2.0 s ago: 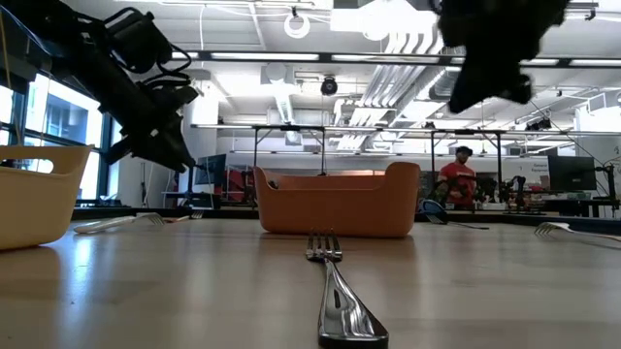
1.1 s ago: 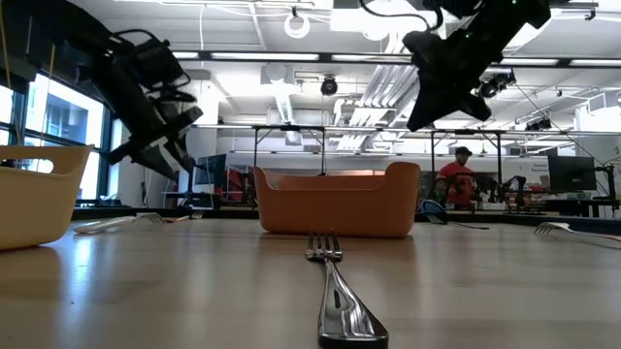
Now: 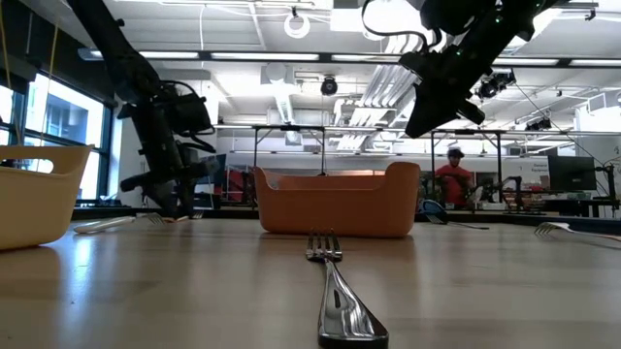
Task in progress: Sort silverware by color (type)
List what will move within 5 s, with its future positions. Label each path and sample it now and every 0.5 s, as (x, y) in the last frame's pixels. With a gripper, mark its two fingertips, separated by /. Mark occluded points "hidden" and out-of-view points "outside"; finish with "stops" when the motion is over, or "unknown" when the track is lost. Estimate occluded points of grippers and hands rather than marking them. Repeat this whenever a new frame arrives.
copper-colored fork: (181, 217) (193, 217) (196, 217) (196, 217) (211, 216) (224, 167) (241, 134) (259, 109) hidden hidden hidden
robot's left gripper: (180, 217)/(191, 215) (191, 216)/(192, 216) (202, 181)/(202, 181) (199, 212)/(208, 211) (210, 220)/(210, 219) (221, 166)/(221, 166) (236, 136)/(236, 136) (260, 110)/(260, 110) (319, 108)/(319, 108) (331, 166)/(331, 166) (319, 151)/(318, 149)
robot's right gripper: (406, 135)/(410, 137) (406, 134)/(409, 136) (400, 129)/(403, 131) (398, 127)/(401, 129) (394, 123)/(398, 126) (424, 131)/(425, 133) (427, 179)/(427, 179) (407, 174)/(407, 174) (451, 110)/(451, 110) (455, 107)/(455, 107) (433, 118)/(433, 118)

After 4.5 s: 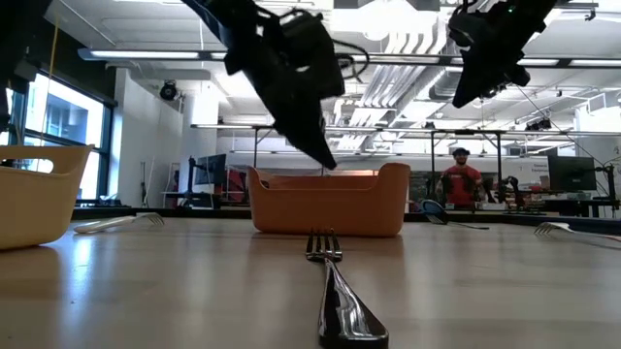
shiny silver fork: (342, 290) (342, 290) (342, 290) (342, 290) (342, 290) (342, 290) (345, 291) (351, 294) (255, 269) (71, 138) (69, 53)
robot's left gripper: (331, 166)/(331, 166) (319, 151)/(318, 149) (292, 93)/(292, 93) (271, 108)/(271, 108) (253, 101)/(253, 101) (237, 78)/(237, 78) (214, 67)/(214, 67) (179, 47)/(179, 47) (152, 53)/(152, 53) (144, 56)/(144, 56) (145, 58)/(145, 58)
robot's right gripper: (455, 107)/(455, 107) (433, 118)/(433, 118) (410, 116)/(410, 116) (394, 164)/(394, 164) (411, 161)/(411, 161) (376, 114)/(376, 114) (292, 126)/(330, 145) (320, 260)/(359, 266) (228, 249)/(230, 250) (62, 40)/(63, 40) (56, 43)/(56, 43)

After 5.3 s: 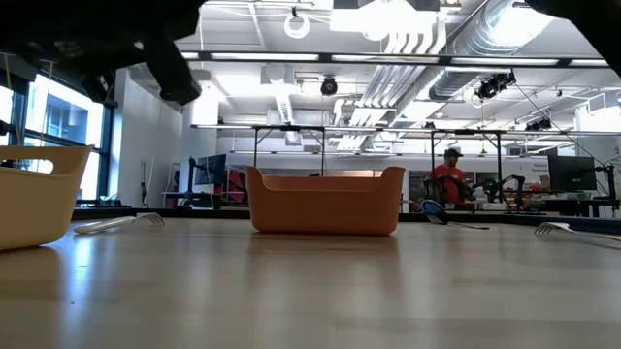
shiny silver fork: (39, 46) (29, 99) hidden hidden hidden hidden hidden hidden hidden hidden hidden
fork with white handle: (118, 222) (118, 222) (118, 222) (118, 222) (118, 222) (118, 222) (118, 222) (118, 222) (118, 222) (119, 222) (217, 107)
robot's left gripper: (145, 58)/(145, 58) (146, 59)/(146, 59) (146, 59)/(146, 59) (146, 59)/(146, 59) (146, 61)/(146, 61) (161, 92)/(161, 92) (164, 145)/(164, 145) (145, 178)/(148, 177) (122, 213)/(138, 210) (136, 227)/(143, 226) (237, 106)/(238, 106)
robot's right gripper: outside outside (2, 98)/(3, 100) outside/(14, 98) outside (188, 70)/(188, 70) (331, 70)/(331, 70) (418, 59)/(418, 59) (431, 64)/(431, 64) (431, 64)/(431, 64) (401, 54)/(401, 54)

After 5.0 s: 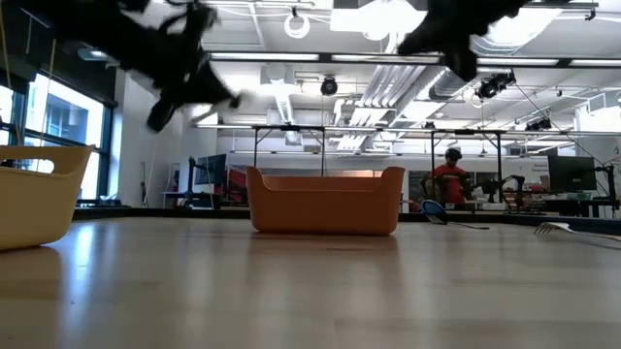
fork with white handle: (217, 107) (254, 12) (271, 9) (284, 8) hidden hidden hidden hidden hidden hidden hidden
robot's left gripper: (237, 106)/(238, 106) (270, 1)/(270, 0) outside (276, 3)/outside (271, 31)/(270, 17) (269, 48)/(269, 38) (268, 52)/(268, 42) (267, 57)/(267, 47) (267, 60)/(267, 49) (267, 62)/(267, 52) (265, 72)/(265, 62)
robot's right gripper: (401, 54)/(401, 54) outside/(306, 19) (241, 8)/(248, 27) (259, 5)/(259, 6) (410, 8)/(410, 8) outside outside outside outside outside (572, 192)/(606, 197)

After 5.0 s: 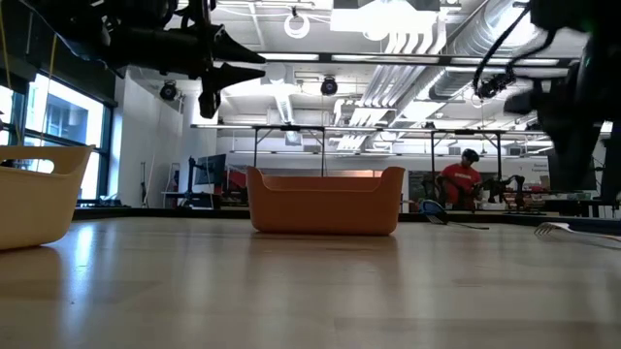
copper-colored fork: (581, 232) (581, 232) (511, 185) (390, 121) hidden hidden hidden hidden hidden hidden hidden
dark metal spoon: (456, 223) (456, 223) (456, 223) (456, 223) (456, 223) (456, 223) (456, 223) (449, 216) (416, 182) (382, 148) (355, 120)
robot's left gripper: (265, 72)/(265, 62) (263, 82)/(264, 72) (250, 89)/(251, 85) (233, 90)/(233, 90) (230, 88)/(230, 88) (230, 88)/(230, 88) (228, 81)/(228, 81) (228, 84)/(228, 84) (227, 89)/(227, 89) (225, 97)/(225, 97) (235, 56)/(234, 46)
robot's right gripper: (572, 192)/(606, 197) (581, 247)/(585, 248) (495, 180)/(495, 180) (369, 133)/(369, 133) (325, 194)/(325, 194) (318, 198)/(324, 200) (327, 112)/(328, 113) (429, 186)/(435, 188) (447, 222)/(458, 223) (428, 221)/(429, 221) (340, 78)/(340, 78)

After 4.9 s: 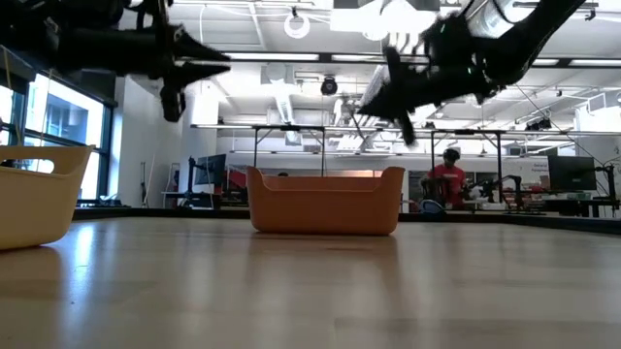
robot's left gripper: (230, 67)/(230, 60) (272, 32)/(272, 10) (315, 6)/outside outside outside outside outside outside outside outside (5, 37)/(6, 34)
robot's right gripper: (353, 121)/(353, 121) (317, 1)/(317, 1) outside outside outside (363, 6)/(363, 12) (387, 39)/(387, 39) (390, 45)/(390, 45) stops

